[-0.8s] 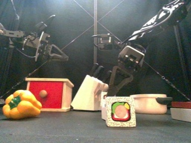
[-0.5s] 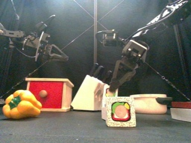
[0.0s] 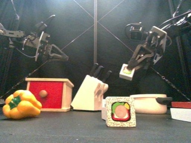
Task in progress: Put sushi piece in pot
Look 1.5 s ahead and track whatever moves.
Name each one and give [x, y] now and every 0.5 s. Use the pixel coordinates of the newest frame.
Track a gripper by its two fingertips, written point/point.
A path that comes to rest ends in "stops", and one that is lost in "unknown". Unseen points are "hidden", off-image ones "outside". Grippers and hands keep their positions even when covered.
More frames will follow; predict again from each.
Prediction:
small white sushi piece: [127, 72] [136, 77] hidden hidden
right gripper: [128, 69]/[131, 71] [136, 74]/[139, 77] [139, 79]/[142, 83] [140, 82]/[142, 87]

